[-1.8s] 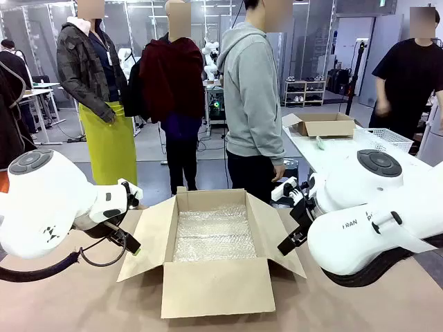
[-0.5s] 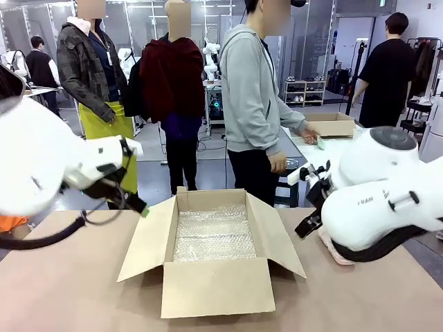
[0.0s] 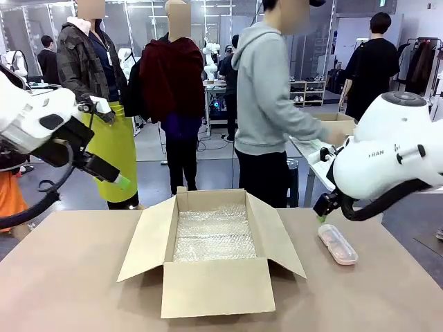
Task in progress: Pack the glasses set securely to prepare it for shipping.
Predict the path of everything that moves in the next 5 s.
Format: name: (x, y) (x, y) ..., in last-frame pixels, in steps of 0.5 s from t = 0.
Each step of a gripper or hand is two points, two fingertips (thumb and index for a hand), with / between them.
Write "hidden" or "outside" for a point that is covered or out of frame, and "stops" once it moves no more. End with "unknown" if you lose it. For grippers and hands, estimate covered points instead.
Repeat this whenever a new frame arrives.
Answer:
pink glasses case: (337, 244) (337, 244) (337, 244) (337, 244) (338, 245) (334, 225) (331, 206) (299, 201) (261, 199) (232, 199) (220, 205)
green glasses case: (318, 144) (319, 131) (324, 118) (324, 115) (311, 107) hidden hidden hidden hidden hidden hidden
hand on the left: (345, 138)/(347, 145) outside outside (336, 109)/(332, 116) (319, 103)/(316, 111) (321, 101)/(319, 109) (323, 99)/(323, 108) outside outside outside outside
robot's left gripper: (126, 185)/(107, 176) (115, 192)/(97, 185) stops
robot's right gripper: (346, 209)/(321, 219) (354, 218)/(328, 224) (354, 235)/(328, 240) (351, 241)/(325, 244) (342, 246)/(326, 247) (342, 245)/(325, 246) (337, 208)/(319, 211) (301, 198)/(291, 207) (259, 196)/(258, 208) (226, 194)/(226, 206) (219, 204)/(217, 216)

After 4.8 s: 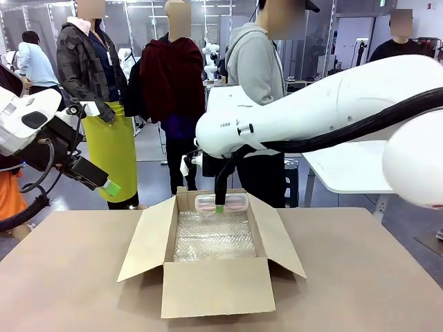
pink glasses case: (221, 203) (219, 207) (216, 212) (214, 219) (215, 226) stops
robot's right gripper: (220, 200)/(219, 211) (219, 207)/(217, 219) (219, 205)/(217, 217) (212, 216)/(211, 228) (212, 218)/(211, 233) (212, 216)/(211, 231) (212, 216)/(211, 231) (212, 216)/(211, 231) (222, 193)/(220, 207) (247, 176)/(237, 187) (304, 175)/(284, 181)

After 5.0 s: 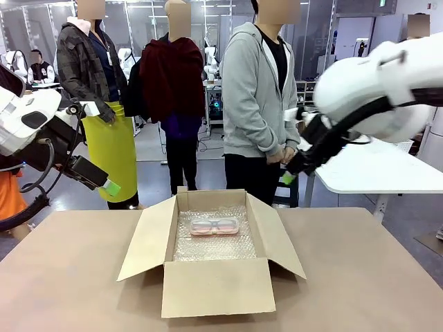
hand on the left: (284, 152)/(280, 161) (283, 156)/(279, 165) (281, 159)/(278, 170) (279, 161)/(276, 173) stops
hand on the right: (285, 152)/(283, 163) (285, 155)/(283, 167) (284, 157)/(282, 170) stops
robot's right gripper: (304, 175)/(284, 181) (345, 180)/(319, 184) stops

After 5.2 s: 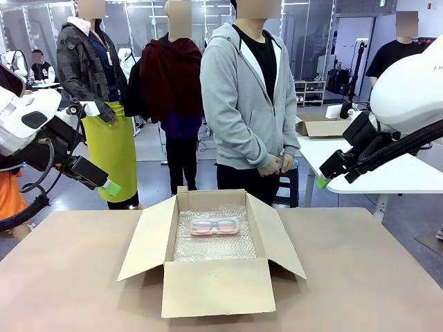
green glasses case: (278, 163) (278, 163) (277, 165) (276, 167) (276, 168) (276, 176) (296, 198) (322, 226) (333, 243) stops
hand on the left: (280, 162)/(277, 174) (279, 163)/(277, 174) (278, 165)/(276, 177) (277, 167)/(276, 179) (277, 169)/(276, 180) (278, 174)/(277, 186) (292, 189)/(288, 204) (316, 209)/(307, 224) (326, 220)/(315, 229) (326, 205)/(317, 212) (324, 183)/(319, 191)
hand on the right: (283, 160)/(282, 173) (282, 160)/(281, 174) (281, 163)/(280, 175) (280, 164)/(279, 177) (280, 165)/(279, 178) (282, 168)/(285, 177) (281, 169)/(285, 174) (279, 165)/(282, 170) outside outside outside
robot's right gripper: (347, 182)/(321, 185) (347, 182)/(321, 185) (347, 182)/(320, 185) (347, 182)/(320, 185) (347, 182)/(321, 185) (347, 182)/(321, 185) (347, 182)/(321, 185) (347, 182)/(321, 185) (347, 182)/(321, 185) (351, 187)/(324, 189) (351, 201)/(321, 203)

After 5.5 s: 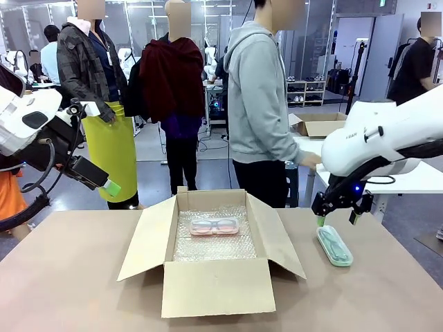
green glasses case: (334, 246) (334, 246) (334, 246) (335, 245) (336, 245) (337, 232) (337, 207) (303, 198) (273, 204) (246, 214) (244, 214)
hand on the left: (323, 161)/(320, 170) (319, 155)/(317, 163) (316, 148)/(313, 156) outside outside outside outside (338, 160)/(332, 164) (335, 161)/(329, 166) (330, 163)/(325, 169) (331, 163)/(326, 169)
robot's right gripper: (351, 225)/(321, 225) (351, 236)/(322, 235) (352, 245)/(323, 244) (348, 250)/(322, 249) (340, 251)/(328, 250) (344, 241)/(325, 240) (344, 208)/(325, 211) (308, 199)/(303, 209) (254, 211)/(256, 223) (245, 215)/(247, 227) (245, 216)/(247, 227)

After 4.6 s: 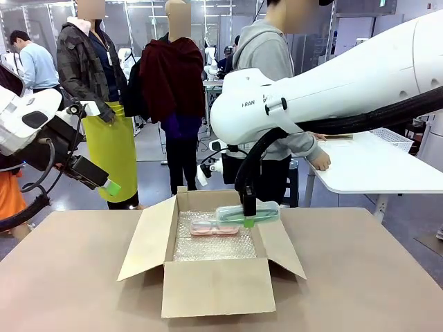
green glasses case: (248, 214) (243, 214) (224, 223) (219, 237) (215, 247) stops
robot's left gripper: (117, 191)/(98, 184) (117, 191)/(98, 184) (117, 191)/(98, 184) (117, 191)/(98, 184) (117, 191)/(98, 184) (117, 191)/(98, 184) (117, 191)/(98, 184) (117, 191)/(98, 184) (117, 191)/(98, 184) (118, 184)/(100, 184) (117, 178)/(102, 193)
robot's right gripper: (246, 215)/(248, 227) (242, 216)/(244, 227) (222, 224)/(224, 236) (216, 237)/(217, 248) (212, 240)/(214, 256) (212, 234)/(213, 250) (212, 236)/(213, 252) (212, 236)/(213, 252) (212, 236)/(213, 252) (210, 215)/(207, 230) (240, 198)/(230, 209)

